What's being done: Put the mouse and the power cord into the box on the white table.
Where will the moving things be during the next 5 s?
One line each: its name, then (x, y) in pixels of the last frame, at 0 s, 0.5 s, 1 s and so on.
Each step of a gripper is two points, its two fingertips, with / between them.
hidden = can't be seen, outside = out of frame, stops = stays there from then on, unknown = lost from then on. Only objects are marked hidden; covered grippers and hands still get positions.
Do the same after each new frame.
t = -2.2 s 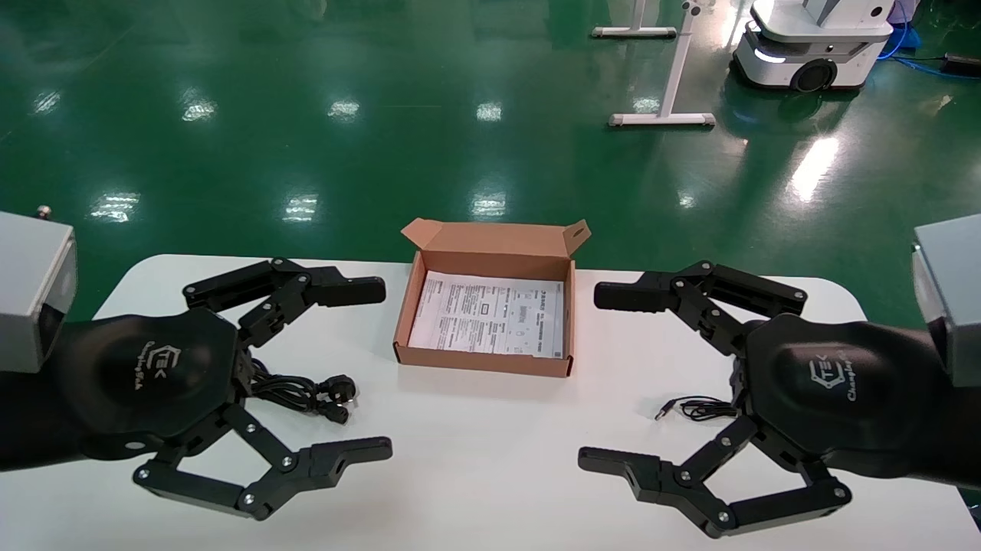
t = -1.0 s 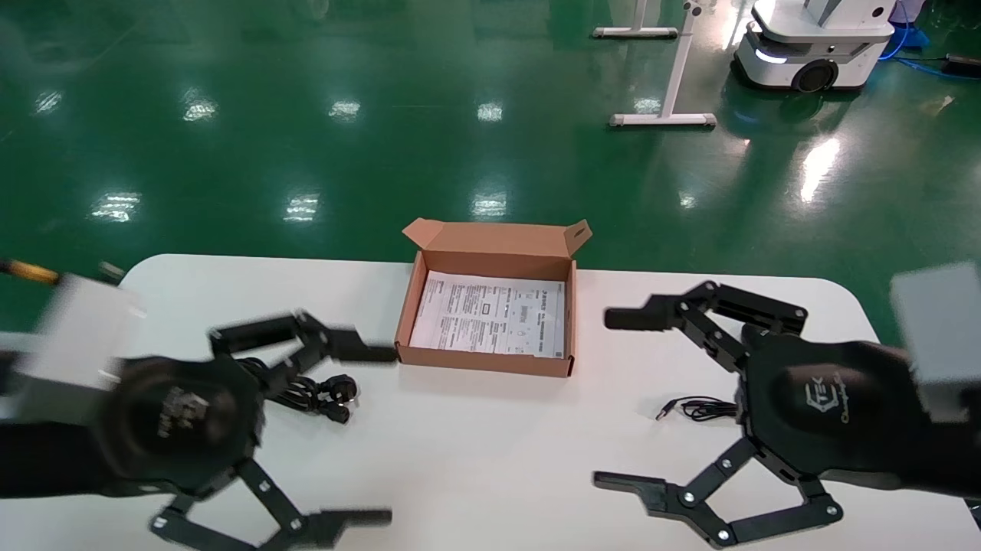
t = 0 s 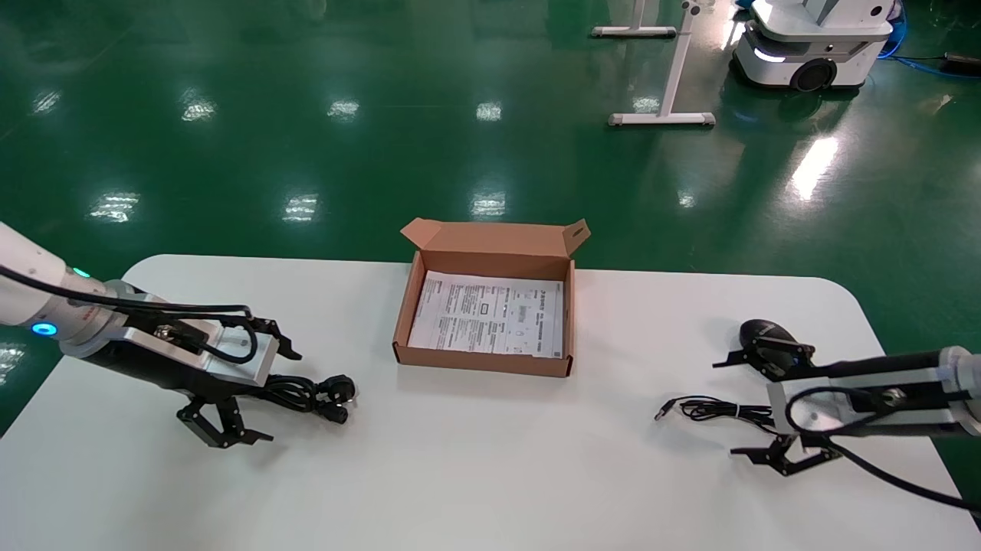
black wired mouse: (762, 364) (762, 364) (762, 364) (760, 362) (759, 360) (727, 268) (538, 191) (518, 279) (518, 292) (520, 303) (522, 308)
black bundled power cord: (294, 392) (294, 392) (294, 392) (294, 392) (294, 393) (271, 236) (322, 20) (307, 37) (297, 50) (285, 63) (392, 168)
robot's left gripper: (287, 408)/(306, 345) (270, 397)/(290, 338) (275, 393)/(292, 342) (284, 383)/(293, 354) (287, 363)/(290, 355) (266, 189)/(265, 183) outside outside outside (275, 23)/(273, 15) (387, 111)/(386, 105)
robot's right gripper: (735, 429)/(725, 364) (734, 421)/(725, 359) (731, 417)/(724, 363) (724, 406)/(720, 372) (718, 373)/(717, 363) (684, 201)/(685, 195) (554, 125)/(555, 119) (478, 222)/(477, 217) (469, 280)/(469, 275) (477, 274)/(477, 269) (507, 246)/(507, 234)

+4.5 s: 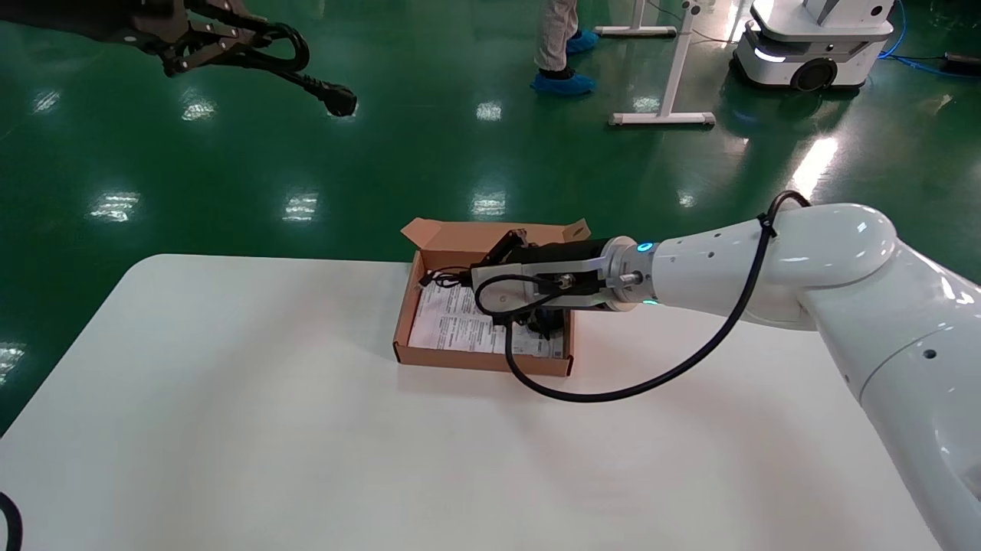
black bundled power cord: (285, 63) (392, 168) (500, 274) (495, 276) (513, 298) (504, 321) stops
robot's left gripper: (275, 23)/(273, 15) (387, 111)/(386, 105) (480, 216)/(480, 211) (483, 231)/(483, 226) (503, 259)/(503, 254) (507, 260)/(504, 245) (493, 259)/(479, 220) (454, 274)/(429, 208) (400, 335)/(381, 238) (367, 409)/(360, 284) (371, 397)/(362, 277)
robot's right gripper: (477, 274)/(477, 269) (507, 246)/(507, 234) (650, 203)/(657, 167) (736, 237)/(750, 179) (781, 258)/(798, 192) (740, 257)/(763, 190) (685, 258)/(714, 189) (648, 281)/(677, 204) (625, 358)/(644, 256) (616, 435)/(625, 309) (619, 424)/(629, 301)

